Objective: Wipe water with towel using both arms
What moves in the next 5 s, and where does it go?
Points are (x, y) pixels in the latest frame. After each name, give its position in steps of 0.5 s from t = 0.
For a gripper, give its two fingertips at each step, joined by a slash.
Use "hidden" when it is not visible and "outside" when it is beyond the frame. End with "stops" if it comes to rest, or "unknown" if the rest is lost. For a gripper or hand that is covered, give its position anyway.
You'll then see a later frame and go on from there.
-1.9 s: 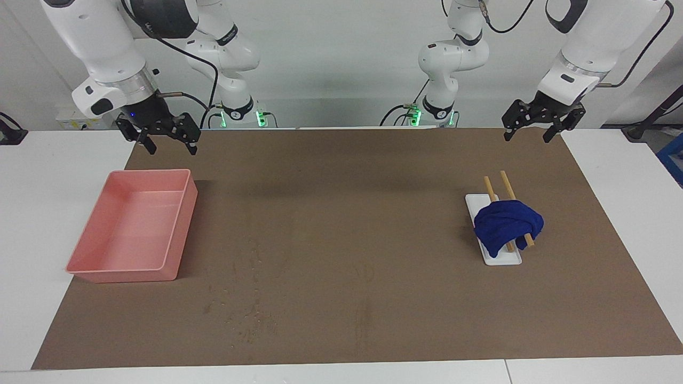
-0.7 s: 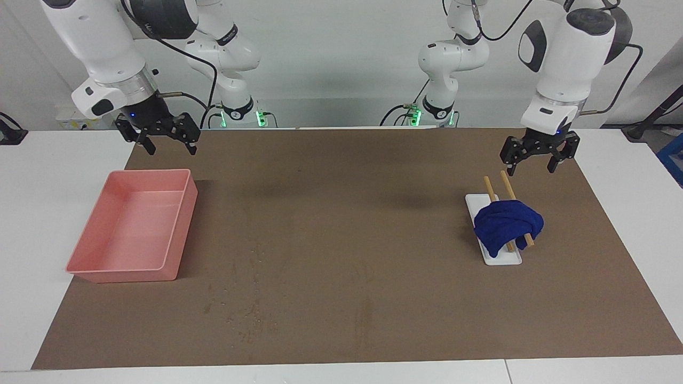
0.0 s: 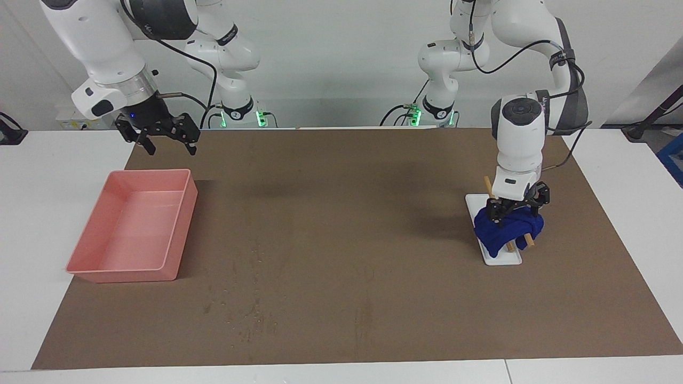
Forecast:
dark blue towel: (507, 227) (504, 228) (505, 226) (500, 220) (442, 202) (385, 188) (333, 178) (313, 167) (311, 166) (311, 169) (304, 167)
robot's left gripper: (503, 226)/(535, 215) (507, 225)/(530, 216) (520, 220)/(529, 216) (509, 212)/(514, 210) (459, 198)/(461, 194) (404, 180)/(403, 175) (339, 166)/(337, 161) (325, 155)/(324, 151) (319, 154)/(317, 151) (319, 155)/(317, 151) (324, 158)/(318, 148)
robot's right gripper: (154, 152)/(192, 152) (155, 152)/(192, 152) (155, 152)/(193, 152) (156, 152)/(194, 152) (183, 149)/(216, 152) (262, 143)/(284, 152) (306, 148)/(316, 162) (302, 158)/(308, 174) (304, 164)/(311, 180) (310, 173)/(312, 177) (311, 169)/(313, 171)

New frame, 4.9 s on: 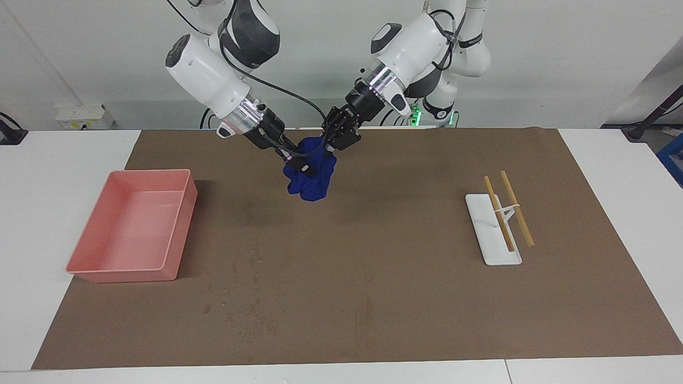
dark blue towel: (309, 169) (286, 160) (236, 171) (237, 171) (241, 172) (242, 180) (243, 187) (244, 196) (245, 208) (249, 222) (254, 241)
robot's left gripper: (321, 156)/(317, 150) (362, 173)/(359, 161) (412, 188)/(430, 178) (470, 170)/(504, 172) (498, 135)/(535, 137) (515, 141)/(553, 142) (512, 142)/(549, 143) (505, 141)/(541, 143) stops
robot's right gripper: (312, 171)/(313, 174) (290, 159)/(293, 160) (236, 165)/(241, 165) (232, 167)/(236, 167) (244, 165)/(249, 164) (265, 170)/(269, 170) (262, 184)/(266, 183) (239, 193)/(244, 192) (242, 207)/(246, 206) (247, 223)/(252, 222) (249, 242)/(254, 241)

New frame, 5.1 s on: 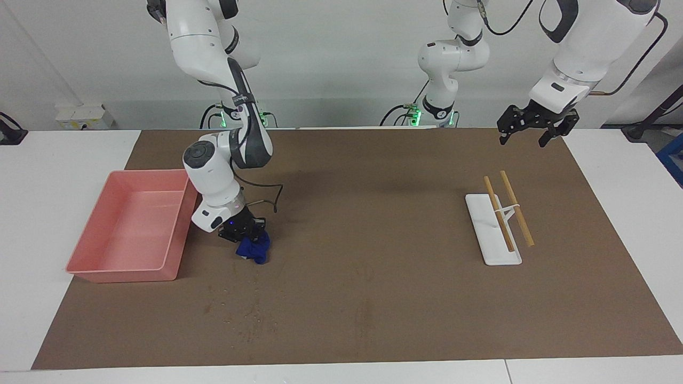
dark blue towel: (254, 245) (251, 264) (242, 280) (222, 281) (187, 253) (130, 213) (120, 212) (148, 223) stops
robot's right gripper: (250, 246)/(254, 245) (249, 266)/(253, 265) (235, 286)/(240, 284) (216, 287)/(221, 285) (187, 252)/(193, 251) (114, 202)/(121, 201) (115, 206)/(120, 204) (99, 197)/(133, 187) (136, 133)/(175, 124) (145, 126)/(184, 119) (152, 135)/(192, 128)

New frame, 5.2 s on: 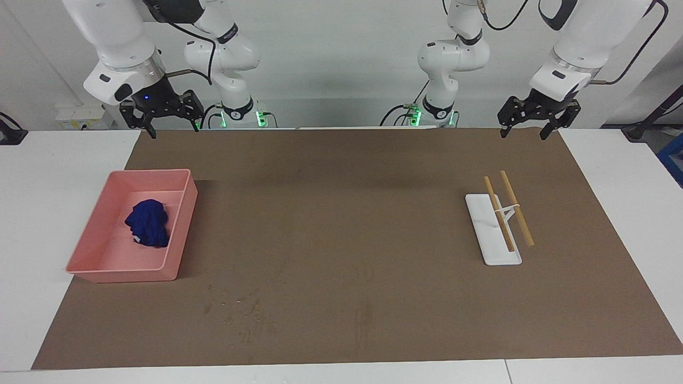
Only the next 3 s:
robot's right gripper: (156, 135)/(195, 129) (151, 138)/(189, 131) (155, 140)/(194, 136) (149, 141)/(188, 138) (150, 141)/(189, 138) (150, 141)/(189, 138) (138, 146)/(178, 144)

